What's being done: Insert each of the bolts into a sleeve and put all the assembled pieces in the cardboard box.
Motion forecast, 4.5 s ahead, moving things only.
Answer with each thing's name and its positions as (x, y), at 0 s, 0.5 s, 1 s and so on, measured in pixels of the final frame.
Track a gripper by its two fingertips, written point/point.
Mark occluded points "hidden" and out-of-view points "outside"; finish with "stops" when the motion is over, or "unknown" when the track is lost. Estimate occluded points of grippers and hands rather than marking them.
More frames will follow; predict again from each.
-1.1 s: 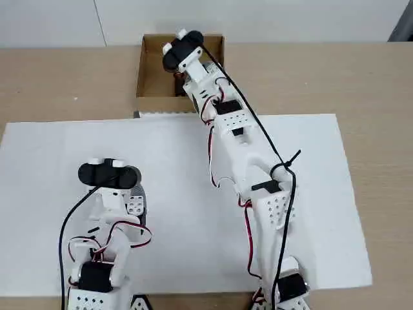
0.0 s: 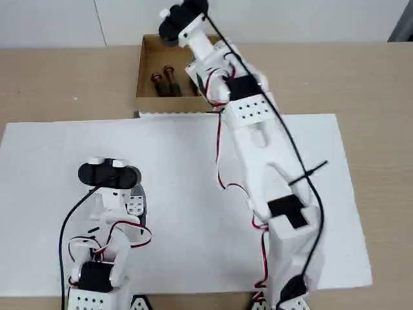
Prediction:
right gripper: (196, 69)/(206, 63) (240, 88)/(251, 84) (285, 107)/(295, 105) (303, 143)/(311, 142) (286, 180)/(294, 179) (279, 174)/(286, 172) (283, 174)/(290, 172) stops

